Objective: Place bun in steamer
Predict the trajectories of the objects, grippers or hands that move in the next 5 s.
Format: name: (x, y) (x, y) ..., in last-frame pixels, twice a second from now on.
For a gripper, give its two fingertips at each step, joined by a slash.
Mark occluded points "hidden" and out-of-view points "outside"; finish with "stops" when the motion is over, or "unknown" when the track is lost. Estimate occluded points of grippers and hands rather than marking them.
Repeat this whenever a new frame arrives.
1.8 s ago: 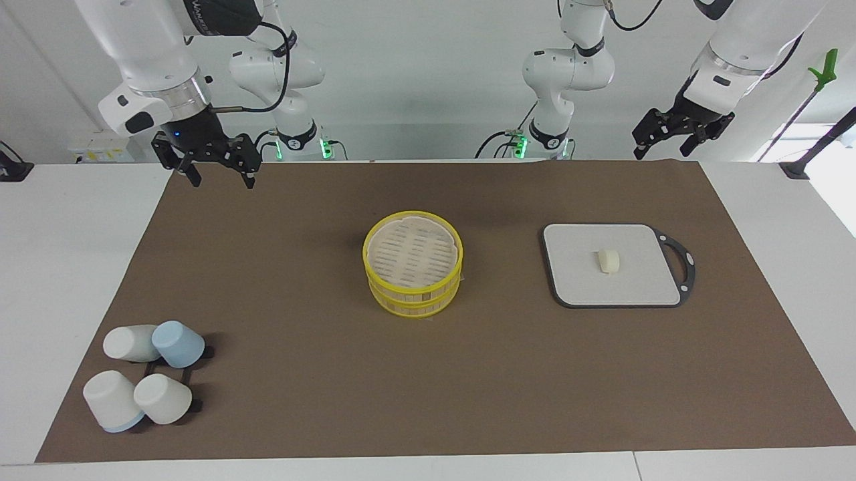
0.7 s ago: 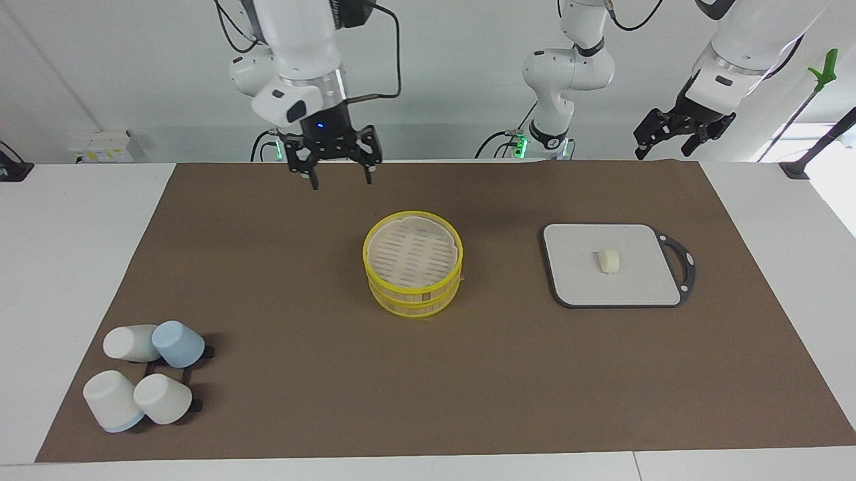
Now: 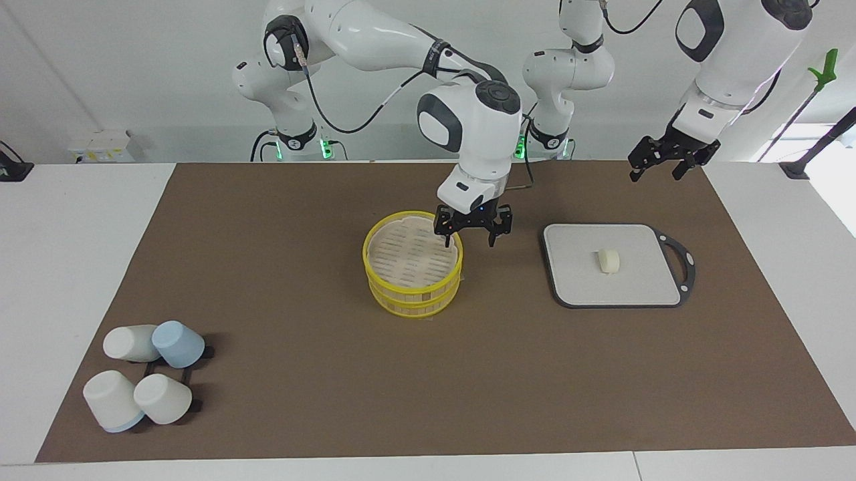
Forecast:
yellow-rimmed bamboo steamer lid: (413, 257) (413, 257) (413, 257) (414, 256) (388, 249) (267, 247) (217, 258) (221, 258) (223, 258) (224, 258) (259, 255)
small white bun: (609, 262) (609, 262) (609, 262) (609, 262) (609, 262) (610, 263) (607, 258) (504, 255) (426, 253) (417, 261) (415, 263)
robot's left gripper: (635, 179)/(675, 177) (613, 210)/(650, 209) (601, 238)/(637, 239) (594, 255)/(628, 256) (593, 262)/(623, 262) (600, 265)/(613, 265) (599, 260)/(613, 259) (492, 259)/(506, 255) (414, 258)/(427, 256) (406, 265)/(421, 263) (404, 264)/(439, 259)
robot's right gripper: (448, 245)/(488, 245) (441, 253)/(479, 254) (447, 250)/(464, 250) (459, 252)/(462, 252) (437, 246)/(440, 246) (329, 236)/(333, 236) (280, 243)/(284, 243) (283, 243)/(287, 242) (285, 244)/(289, 243) (286, 242)/(290, 242) (298, 243)/(302, 242)

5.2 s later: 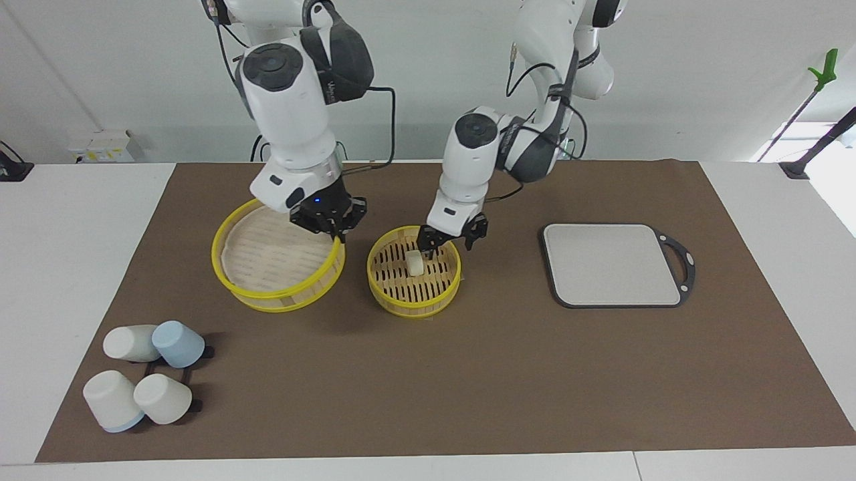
yellow-rimmed bamboo steamer lid: (278, 254) (388, 251) (418, 260) stops
robot's left gripper: (432, 257)/(466, 249) (583, 219)/(618, 208) (637, 196)/(676, 188) (641, 180)/(682, 175) (634, 172)/(675, 168) (638, 174)/(679, 171) stops
robot's right gripper: (338, 241)/(342, 240) (441, 243)/(445, 243) (466, 256)/(470, 256) (460, 256)/(463, 256) (459, 254)/(462, 254) (450, 251)/(469, 252) (404, 243)/(446, 248) (287, 238)/(333, 242) (216, 202)/(267, 202) (212, 185)/(263, 182) (186, 167)/(238, 165)

